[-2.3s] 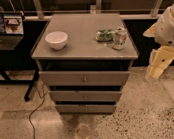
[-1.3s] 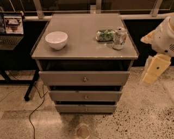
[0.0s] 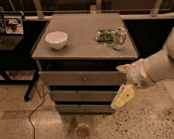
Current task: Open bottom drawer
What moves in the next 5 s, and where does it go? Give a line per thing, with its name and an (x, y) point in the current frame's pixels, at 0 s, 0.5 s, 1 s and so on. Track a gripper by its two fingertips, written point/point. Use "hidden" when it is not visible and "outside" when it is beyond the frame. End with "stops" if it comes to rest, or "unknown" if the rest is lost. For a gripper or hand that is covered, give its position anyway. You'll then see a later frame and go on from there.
robot gripper: (117, 68)/(114, 107) (115, 70)/(111, 109) (110, 76)/(105, 113) (106, 83)/(99, 117) (104, 90)/(94, 121) (101, 93)/(91, 120) (100, 94)/(91, 120) (102, 97)/(88, 121) (104, 101)/(86, 121) (104, 102)/(87, 118) (99, 105)/(90, 113)

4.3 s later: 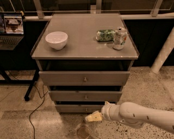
robot gripper: (105, 102)/(86, 119) (101, 104)/(89, 114) (95, 108)/(93, 110) (95, 108)/(93, 109) (96, 109)/(95, 110) (97, 110)/(96, 112) (99, 112)/(98, 113) (99, 114)/(98, 115) (100, 112)/(99, 113) (101, 111)/(99, 111) (102, 109)/(100, 109)

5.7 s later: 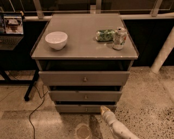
robot gripper: (103, 106)/(101, 107) (104, 102)/(102, 103) (104, 102)/(103, 103) (104, 102)/(103, 102) (104, 102)/(102, 103) (104, 102)/(102, 103) (104, 102)/(102, 103) (105, 103)/(103, 104) (105, 103)/(104, 104) (107, 105)/(105, 105) (105, 103)/(103, 104)

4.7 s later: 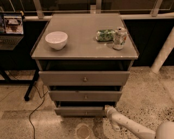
robot gripper: (107, 105)/(105, 106) (104, 103)/(103, 104) (104, 104)/(102, 105) (104, 105)/(102, 106) (105, 106)/(103, 107) (106, 107)/(104, 108) (105, 106)/(103, 106) (104, 106)/(103, 107) (104, 108)/(103, 109) (104, 109)/(103, 110) (105, 111)/(104, 112)

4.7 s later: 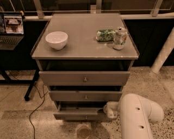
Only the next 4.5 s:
grey drawer with metal knob: (86, 112) (86, 113) (86, 114) (86, 115) stops
robot gripper: (105, 110)/(104, 111) (106, 112)/(105, 113) (107, 113)/(105, 114) (107, 114)/(106, 116) (107, 115)/(106, 117) (107, 116)/(106, 117) (107, 116)/(106, 117) (108, 115)/(107, 117) stops

